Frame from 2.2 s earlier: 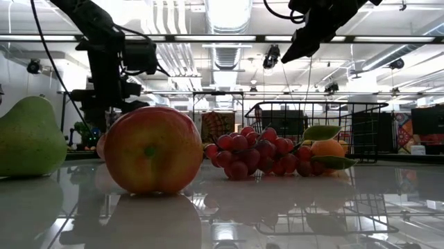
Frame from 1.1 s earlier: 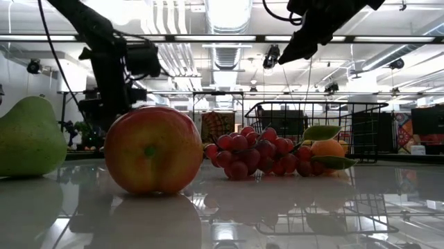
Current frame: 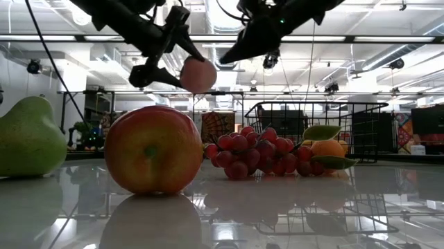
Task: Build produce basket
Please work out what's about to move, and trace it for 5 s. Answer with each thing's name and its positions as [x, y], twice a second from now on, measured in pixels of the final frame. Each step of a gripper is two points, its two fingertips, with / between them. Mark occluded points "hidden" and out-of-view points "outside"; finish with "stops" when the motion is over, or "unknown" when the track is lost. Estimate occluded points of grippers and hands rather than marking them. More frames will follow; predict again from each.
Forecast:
pink peach: [198, 75] [207, 73] [214, 71] [214, 71] [219, 63] [222, 57] [228, 56] [249, 64] [281, 94] [293, 110] [298, 125]
robot's left gripper: [186, 85]/[200, 64] [200, 83]/[214, 60] [203, 81]/[216, 58] [202, 83]/[216, 56] [202, 67]/[213, 41] [206, 58]/[216, 32] [206, 48]/[215, 26] [200, 43]/[209, 23] [201, 46]/[211, 27] [206, 52]/[216, 33] [206, 51]/[216, 33]
robot's right gripper: [221, 61]/[220, 61] [214, 66]/[215, 65] [215, 68]/[216, 66] [215, 68]/[216, 67] [221, 62]/[224, 64] [223, 54]/[227, 57] [227, 49]/[234, 58] [248, 58]/[257, 67] [280, 90]/[293, 96] [289, 106]/[304, 111] [288, 123]/[305, 126]

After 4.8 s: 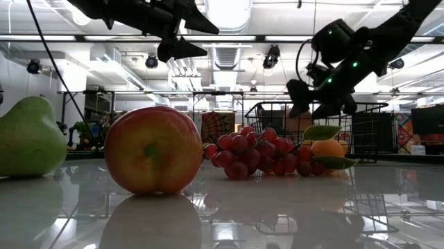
pink peach: [298, 124] [298, 127] [298, 130] [298, 132] [298, 131] [298, 132] [297, 136] [297, 139] [297, 139] [296, 144] [296, 144]
robot's right gripper: [291, 118]/[307, 121] [289, 125]/[308, 128] [289, 121]/[308, 124] [291, 114]/[311, 116] [286, 100]/[293, 102] [296, 120]/[296, 120] [303, 126]/[303, 126] [302, 120]/[302, 120] [289, 125]/[290, 125] [299, 131]/[299, 131] [304, 128]/[304, 128]

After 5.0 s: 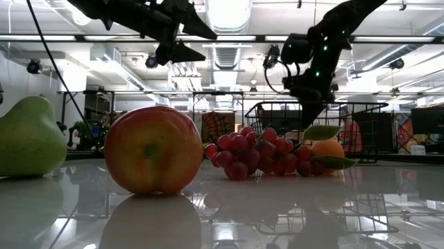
dark grape bunch: hidden hidden hidden hidden hidden hidden hidden [175, 149] [201, 82] [209, 67] [211, 61]
robot's left gripper: [204, 57]/[215, 39] [191, 80]/[196, 66] [171, 83]/[162, 70] [166, 127]/[155, 127] [168, 146]/[157, 154] [166, 155]/[159, 162] [163, 158]/[161, 160] [170, 141]/[170, 141] [197, 61]/[197, 61] [207, 36]/[207, 36] [207, 36]/[207, 36]
robot's right gripper: [304, 128]/[304, 128] [302, 84]/[302, 84] [303, 57]/[303, 57] [307, 64]/[307, 64] [307, 67]/[307, 67] [306, 67]/[306, 67] [306, 67]/[306, 67] [303, 66]/[303, 66] [285, 51]/[285, 52] [256, 42]/[254, 52] [233, 42]/[230, 51]

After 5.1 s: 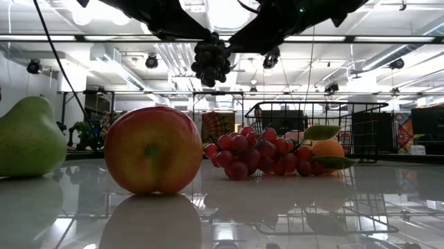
dark grape bunch: [211, 61] [216, 61] [216, 60] [216, 58] [221, 59] [220, 59] [219, 61] [226, 65] [244, 74] [262, 82] [269, 105]
robot's left gripper: [207, 36]/[207, 36] [207, 33]/[207, 33] [206, 37]/[206, 37] [208, 31]/[208, 31] [214, 30]/[214, 29] [215, 29]/[215, 29] [215, 31]/[215, 30] [213, 35]/[213, 32] [208, 19]/[208, 16] [199, 6]/[199, 2] [200, 9]/[200, 4]
robot's right gripper: [229, 43]/[227, 51] [222, 51]/[221, 54] [230, 45]/[229, 48] [224, 29]/[219, 42] [218, 33]/[215, 42] [217, 37]/[216, 39] [217, 38]/[216, 40] [218, 40]/[217, 41] [224, 38]/[224, 38] [252, 57]/[252, 57] [268, 89]/[268, 89]

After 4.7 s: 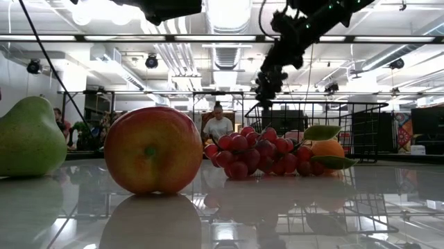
dark grape bunch: [269, 86] [268, 117] [268, 138] [269, 144] stops
robot's left gripper: [200, 8]/[200, 4] [200, 10]/[200, 6] [202, 14]/[202, 10] [204, 19]/[204, 16] [203, 24]/[203, 18] [184, 60]/[185, 54] [121, 70]/[117, 64] [58, 72]/[50, 64] [45, 91]/[18, 73] [45, 107]/[16, 91] [44, 110]/[22, 98]
robot's right gripper: [261, 70]/[261, 70] [265, 103]/[265, 103] [263, 118]/[263, 118] [262, 116]/[266, 117] [264, 89]/[268, 91] [264, 51]/[266, 54] [263, 58]/[264, 61] [264, 64]/[265, 67] stops

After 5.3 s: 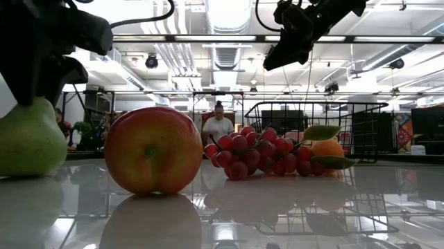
green pear: [28, 140] [35, 136] [74, 109] [154, 66] [198, 67] [230, 68] [234, 67] [228, 73] [226, 75] [246, 75] [291, 72]
robot's left gripper: [42, 114]/[25, 105] [38, 113]/[29, 108] [77, 83]/[71, 78] [141, 44]/[139, 39] [183, 55]/[182, 53] [213, 49]/[213, 49] [219, 45]/[219, 45] [223, 41]/[223, 42] [226, 28]/[226, 28] outside outside
robot's right gripper: [265, 67]/[266, 69] [265, 67]/[267, 69] [258, 55]/[260, 63] [231, 43]/[231, 56] [214, 27]/[213, 42] [219, 39]/[218, 54] [226, 49]/[223, 61] [227, 53]/[225, 60] [228, 56]/[227, 62] [239, 55]/[240, 59] [288, 58]/[292, 60]

